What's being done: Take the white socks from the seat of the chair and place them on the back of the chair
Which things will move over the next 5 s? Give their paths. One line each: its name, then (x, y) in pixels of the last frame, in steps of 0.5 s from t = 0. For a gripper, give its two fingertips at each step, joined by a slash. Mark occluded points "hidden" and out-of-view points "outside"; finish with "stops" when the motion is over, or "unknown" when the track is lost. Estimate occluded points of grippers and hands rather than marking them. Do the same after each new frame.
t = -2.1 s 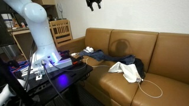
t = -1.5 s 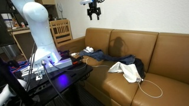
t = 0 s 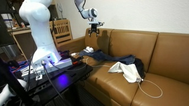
gripper: (97, 37)/(91, 37) (91, 42)/(85, 42) (91, 42)/(86, 42) (94, 47)/(89, 48) (92, 48)/(87, 49) (93, 48)/(88, 49) stops

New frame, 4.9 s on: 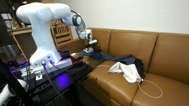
white socks: (89, 50) (89, 50) (89, 50) (88, 50) (88, 49) (88, 45) (87, 38) (86, 34) (87, 25) (91, 18) (95, 15)
gripper: (93, 48)/(89, 50) (93, 48)/(89, 50) (92, 49)/(89, 51) (91, 50)/(90, 50) (91, 49)/(90, 50) (89, 39)/(89, 39) (87, 27)/(87, 27) (86, 24)/(86, 24) (89, 7)/(89, 7) (93, 4)/(93, 5) (98, 6)/(98, 6)

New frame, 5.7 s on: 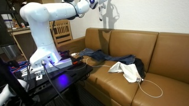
white socks: (101, 12) (106, 14) (110, 15) (117, 23) (118, 28) (116, 28) (115, 26) (114, 22) (113, 18) (114, 20) (114, 25)
gripper: outside outside outside (123, 5)/(123, 5) (125, 17)/(125, 16) (121, 17)/(121, 16) (121, 10)/(121, 10) (119, 8)/(118, 8) (118, 0)/(117, 0) (118, 2)/(118, 2) (120, 9)/(119, 8)

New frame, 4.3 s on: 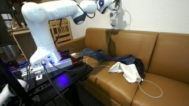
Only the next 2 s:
white socks: (113, 17) (114, 22) (115, 28) (112, 41) (110, 54)
gripper: outside (119, 5)/(119, 5) (121, 15)/(120, 13) (123, 18)/(121, 14) (124, 6)/(120, 1)

